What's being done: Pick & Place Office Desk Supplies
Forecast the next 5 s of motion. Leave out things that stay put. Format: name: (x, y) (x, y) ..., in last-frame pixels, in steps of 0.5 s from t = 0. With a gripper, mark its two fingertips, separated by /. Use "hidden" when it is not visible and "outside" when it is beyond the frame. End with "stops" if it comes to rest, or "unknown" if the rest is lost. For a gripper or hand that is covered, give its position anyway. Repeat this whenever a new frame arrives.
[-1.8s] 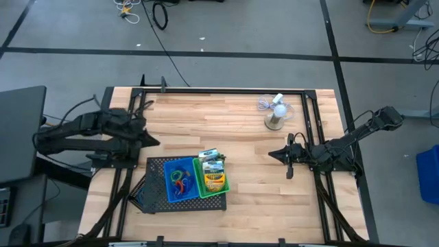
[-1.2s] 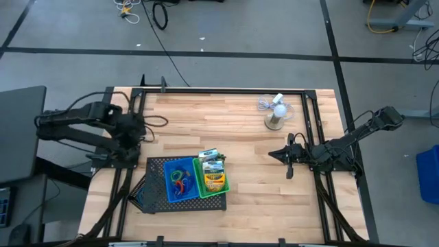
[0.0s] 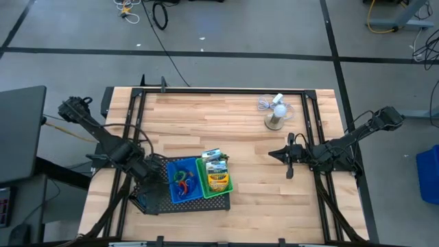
black perforated desk shelf: (188, 184) (194, 184) (208, 183) (222, 183) (233, 183) (241, 183) stops
blue basket with colorful items: (185, 180) (190, 180) (205, 179) (220, 178) (231, 178) (240, 178) stops
green basket with crayon boxes: (215, 176) (220, 176) (235, 176) (250, 176) (261, 177) (270, 178) (270, 178) (270, 179) (270, 181) (270, 184) (270, 185)
black basket with cables: (149, 193) (152, 193) (161, 191) (171, 189) stops
robot's left gripper: (147, 177)/(147, 177) (153, 177)/(153, 177) (166, 174)/(166, 174) (183, 172)/(183, 172) (196, 169)/(196, 169) (199, 162)/(199, 162) (174, 169)/(174, 169) (164, 166)/(169, 174) (159, 165)/(166, 175) (162, 173)/(169, 183) (176, 186)/(179, 197)
robot's right gripper: (268, 154)/(268, 153) (268, 154)/(268, 153) (268, 154)/(268, 153) (268, 155)/(268, 155) (268, 156)/(268, 156) (268, 158)/(268, 157) (268, 158)/(268, 158) (269, 161)/(269, 161) (269, 163)/(269, 163) stops

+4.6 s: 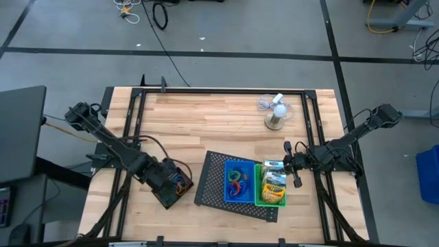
black perforated desk shelf: (239, 186) (239, 186) (239, 186) (242, 187) (248, 191) stops
blue basket with colorful items: (239, 181) (239, 181) (239, 182) (241, 183) (247, 187) stops
robot's left gripper: (165, 177)/(170, 188) (176, 186)/(179, 197) (183, 182)/(186, 192) (197, 196)/(198, 206) (206, 204)/(204, 214) (177, 173)/(179, 184) (163, 170)/(168, 178) (165, 175)/(170, 182) (167, 177)/(171, 183) (171, 187)/(171, 187) (171, 185)/(172, 185)
robot's right gripper: (271, 169)/(271, 169) (270, 165)/(270, 165) (278, 130)/(278, 129) (283, 122)/(283, 122) (285, 120)/(285, 120) (284, 121)/(284, 121) (282, 124)/(283, 123) (281, 126)/(282, 126) stops

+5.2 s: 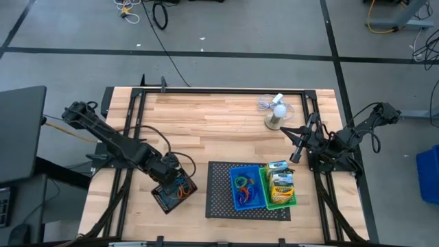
black basket with cables: (174, 191) (181, 176) (202, 174) (209, 180) (212, 182) (213, 184) (215, 185) stops
robot's left gripper: (170, 181)/(171, 182) (175, 168)/(176, 168) (198, 165)/(198, 165) (202, 171)/(202, 171) (206, 172)/(206, 172) (212, 174)/(213, 175) (211, 172)/(215, 175) (213, 170)/(218, 174) (208, 158)/(212, 163) (193, 161)/(193, 162) (198, 179)/(198, 179)

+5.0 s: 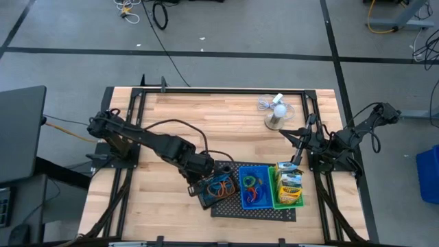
black basket with cables: (217, 188) (217, 194) (217, 198) (216, 204) (216, 204) (216, 204) (216, 204) (216, 204) (219, 185) stops
robot's left gripper: (198, 179)/(198, 179) (190, 179)/(190, 180) (194, 194)/(194, 194) (199, 196)/(199, 196) (196, 175)/(196, 175) (212, 190)/(212, 190) (223, 193)/(223, 193) (229, 195)/(229, 195) (235, 187)/(235, 187) (238, 186)/(238, 186) (233, 179)/(233, 179)

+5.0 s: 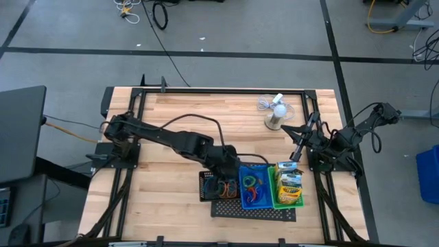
robot's left gripper: (233, 179)/(233, 179) (203, 153)/(203, 153) (200, 172)/(200, 172) (199, 181)/(199, 181) (199, 182)/(199, 182) (200, 180)/(200, 180) (204, 177)/(204, 177) (204, 179)/(204, 179) (206, 178)/(206, 178) (208, 178)/(208, 178) (208, 181)/(208, 181)
robot's right gripper: (281, 126)/(281, 126) (281, 127)/(281, 127) (281, 127)/(281, 127) (281, 127)/(281, 127) (274, 161)/(274, 161) (248, 201)/(247, 201) (238, 211)/(234, 200) (239, 219)/(235, 212) (232, 221)/(232, 221) (229, 208)/(229, 208) (229, 204)/(229, 204)

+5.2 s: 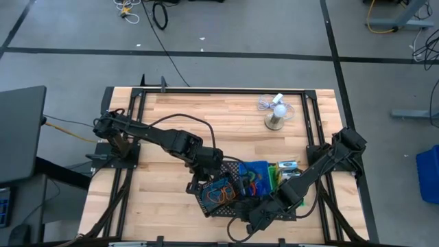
robot's left gripper: (208, 181)/(208, 181) (208, 181)/(208, 181) (208, 181)/(208, 181) (209, 180)/(209, 180) (211, 180)/(211, 180) (211, 180)/(211, 180) (211, 180)/(211, 180) (211, 179)/(211, 179) (213, 178)/(213, 178) (215, 178)/(215, 179) (215, 173)/(215, 173)
robot's right gripper: (229, 204)/(229, 204) (230, 206)/(230, 206) (230, 199)/(230, 199) (229, 187)/(229, 187) (229, 182)/(229, 182) (229, 183)/(229, 182) (232, 187)/(232, 187) (236, 221)/(236, 221) (222, 234)/(222, 234) (221, 214)/(221, 214) (224, 203)/(224, 203)

